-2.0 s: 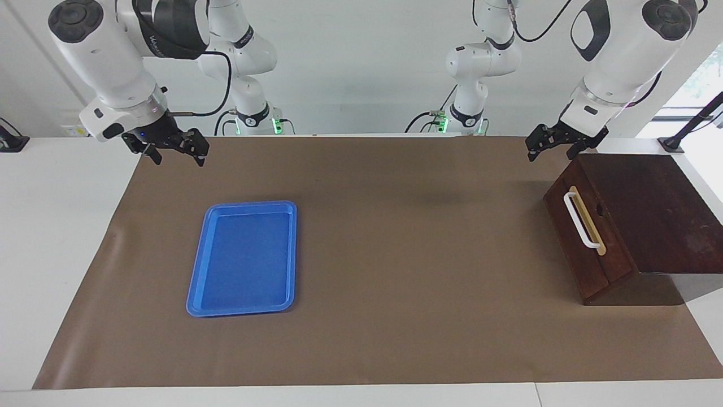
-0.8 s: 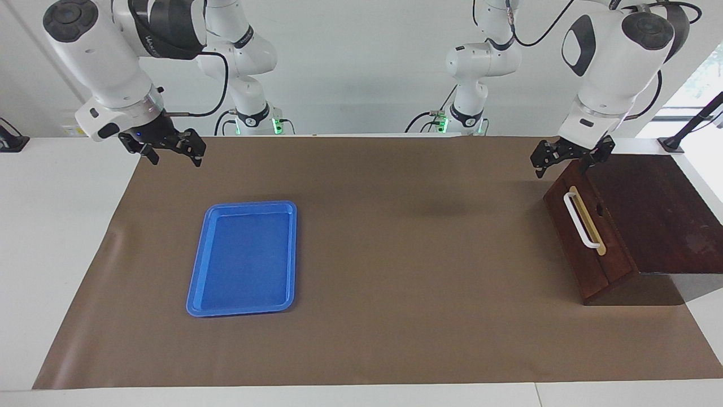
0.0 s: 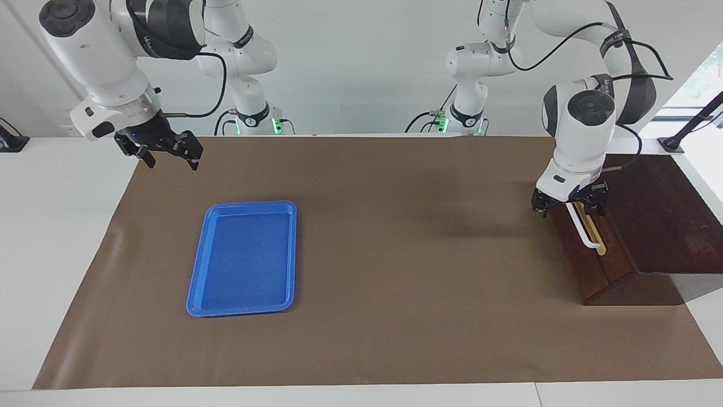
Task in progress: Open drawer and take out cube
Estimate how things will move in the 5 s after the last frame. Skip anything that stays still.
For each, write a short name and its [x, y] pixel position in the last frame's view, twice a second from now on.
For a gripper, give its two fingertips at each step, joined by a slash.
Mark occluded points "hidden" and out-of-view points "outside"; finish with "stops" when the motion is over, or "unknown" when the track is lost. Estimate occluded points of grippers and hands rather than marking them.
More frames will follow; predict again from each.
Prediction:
yellow cube: hidden hidden hidden [587, 208] [569, 207] [562, 207] stops
wooden drawer with white handle: [617, 225] [617, 225] [611, 225] [596, 225] [580, 225] [573, 225] stops
robot's left gripper: [547, 215]/[586, 211] [549, 226]/[587, 223] [544, 233]/[581, 231] [520, 235]/[556, 233] [502, 235]/[536, 233] [495, 235]/[530, 233] [502, 228]/[538, 224] [536, 217]/[568, 203] [576, 214]/[585, 188] [582, 217]/[573, 190] [576, 222]/[561, 196]
robot's right gripper: [155, 164]/[195, 166] [153, 166]/[193, 169] [154, 166]/[193, 169] [155, 165]/[193, 170] [166, 165]/[199, 177] [209, 182]/[231, 205] [270, 190]/[277, 220] [291, 192]/[294, 224] [295, 191]/[298, 223] [304, 190]/[308, 221] [305, 190]/[309, 221]

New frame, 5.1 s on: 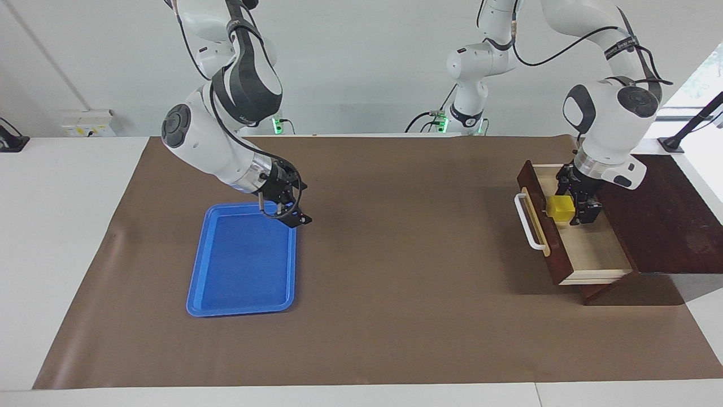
yellow cube: [561, 207] [561, 210] [548, 203] [491, 204] [433, 201] [411, 201] [410, 203] [408, 204] [400, 206] [394, 209] [394, 209]
robot's left gripper: [575, 223]/[560, 197] [572, 221]/[562, 206] [561, 214]/[552, 196] [498, 215]/[489, 197] [444, 213]/[437, 197] [422, 213]/[417, 197] [421, 216]/[416, 200] [417, 216]/[412, 200] [406, 219]/[401, 203] stops
robot's right gripper: [305, 190]/[309, 221] [303, 191]/[306, 221] [301, 191]/[305, 222] [301, 190]/[305, 221] [302, 190]/[306, 221] [314, 185]/[320, 215] [332, 184]/[342, 212] [351, 199]/[360, 229] [375, 198]/[383, 229] [382, 195]/[390, 225] [376, 200]/[385, 231]

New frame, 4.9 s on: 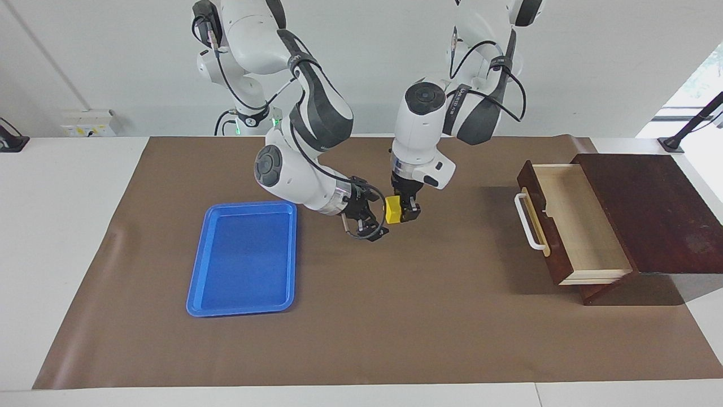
yellow cube: [394, 209] [394, 210] [394, 210] [394, 210] [394, 211] [394, 211] [395, 211] [395, 213] [345, 227] [285, 240] [255, 242]
robot's left gripper: [405, 220]/[399, 205] [405, 222]/[399, 206] [405, 222]/[399, 206] [406, 222]/[399, 206] [406, 223]/[399, 207] [406, 223]/[399, 207] [407, 226]/[398, 204] [433, 225]/[419, 197] [469, 229]/[456, 200] [515, 236]/[502, 206] [532, 238]/[519, 209]
robot's right gripper: [378, 201]/[386, 231] [378, 197]/[387, 228] [380, 195]/[390, 225] [384, 194]/[394, 223] [388, 203]/[395, 222] [389, 204]/[395, 221] [388, 205]/[393, 222] [386, 207]/[391, 224] [326, 224]/[329, 243] [271, 233]/[270, 251] [244, 237]/[240, 254]

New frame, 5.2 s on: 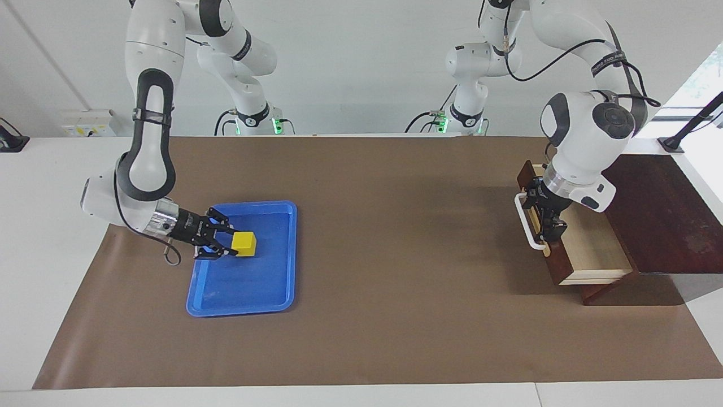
wooden drawer with white handle: [573, 225] [576, 224] [591, 224] [607, 224] [617, 225] stops
robot's left gripper: [539, 239]/[527, 209] [548, 238]/[538, 210] [572, 237]/[560, 208] [587, 235]/[575, 206] [598, 233]/[587, 205] [597, 230]/[587, 201] [557, 197]/[571, 172] [533, 171]/[562, 158] [521, 169]/[554, 162] [521, 161]/[557, 157] [529, 162]/[565, 158]
robot's right gripper: [241, 236]/[238, 253] [241, 236]/[238, 252] [243, 236]/[241, 251] [242, 229]/[239, 255] [235, 219]/[232, 248] [228, 188]/[236, 213] [193, 163]/[220, 177] [171, 164]/[208, 167] [171, 162]/[209, 161] stops

